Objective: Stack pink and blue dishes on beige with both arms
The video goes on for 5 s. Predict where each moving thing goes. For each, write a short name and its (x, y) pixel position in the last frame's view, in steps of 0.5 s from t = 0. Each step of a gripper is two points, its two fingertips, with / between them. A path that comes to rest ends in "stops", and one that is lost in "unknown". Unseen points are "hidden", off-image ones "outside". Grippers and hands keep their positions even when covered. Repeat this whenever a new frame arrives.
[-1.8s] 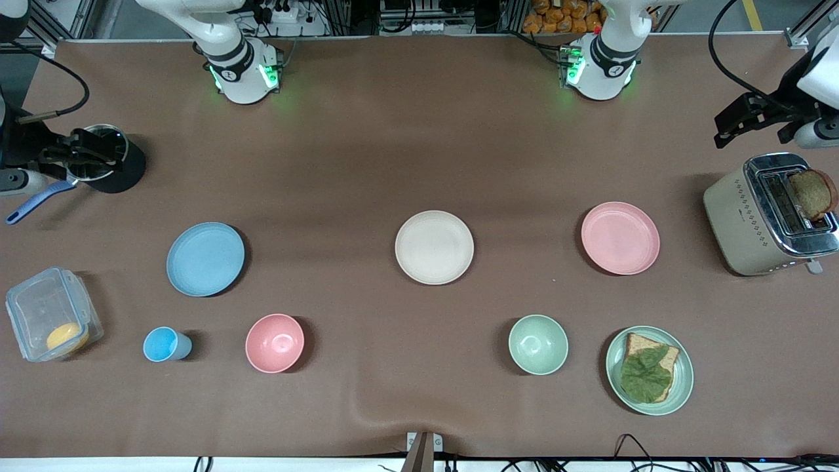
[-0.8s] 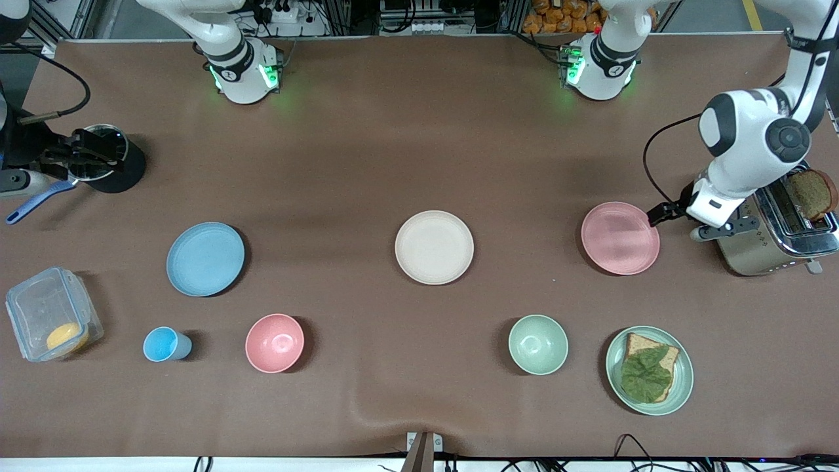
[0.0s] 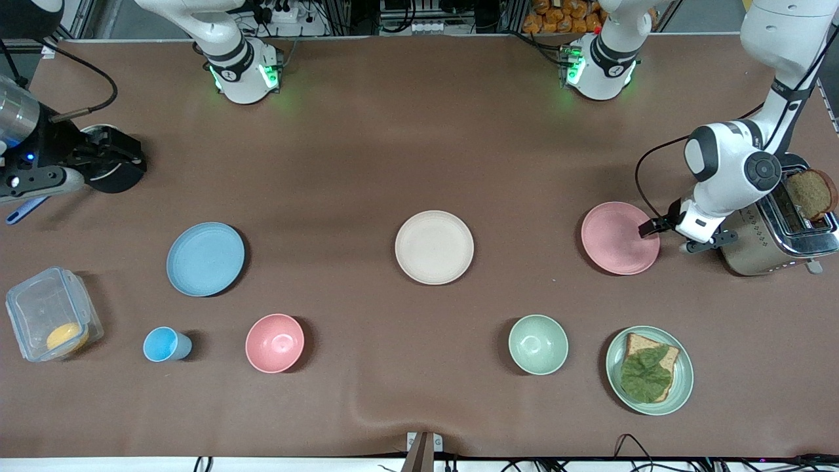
pink plate: (620, 237) (623, 242) (586, 250) (520, 253) (450, 241) (438, 253) (432, 252) (438, 252) stops
robot's left gripper: (640, 235)/(668, 227) (646, 234)/(654, 232) (643, 247)/(645, 247) (547, 243)/(549, 243) (482, 233)/(484, 232) (470, 245)/(472, 245) (465, 243)/(467, 243) (464, 254)/(482, 250) (533, 261)/(570, 246) (661, 226)/(706, 208) (706, 196)/(759, 186)
robot's right gripper: (93, 178)/(145, 167) (108, 179)/(159, 166) (126, 211)/(172, 202) (148, 265)/(187, 257) (160, 273)/(194, 264) (161, 273)/(195, 264) (161, 273)/(195, 264) (159, 277)/(192, 266) (160, 276)/(193, 266) (155, 276)/(187, 266) (162, 274)/(193, 264)

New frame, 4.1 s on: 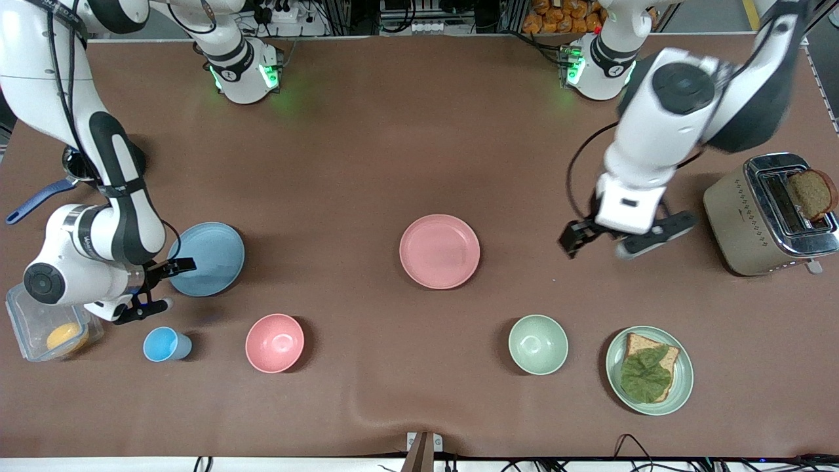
blue plate: (206, 258) (206, 258) (206, 258) (208, 259) (215, 258) (220, 251) (281, 238) (382, 227) (434, 227) (437, 230) (435, 239)
robot's left gripper: (567, 254)/(605, 237) (684, 220)/(733, 206) (708, 194)/(761, 184) stops
robot's right gripper: (160, 277)/(192, 266) (156, 276)/(188, 266) (163, 273)/(194, 263) (178, 271)/(194, 265) (187, 267)/(187, 266) (185, 259)/(185, 259) (223, 250)/(223, 250) (366, 227)/(366, 227) (402, 224)/(402, 224) (406, 227)/(406, 227) (403, 235)/(403, 235)

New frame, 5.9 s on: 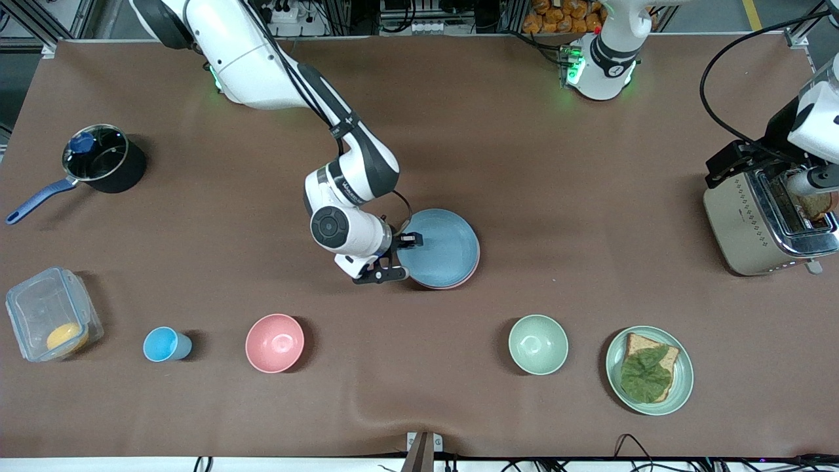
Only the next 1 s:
robot's right gripper: (404, 244)/(404, 244) (400, 250)/(422, 246) (341, 263)/(378, 256)

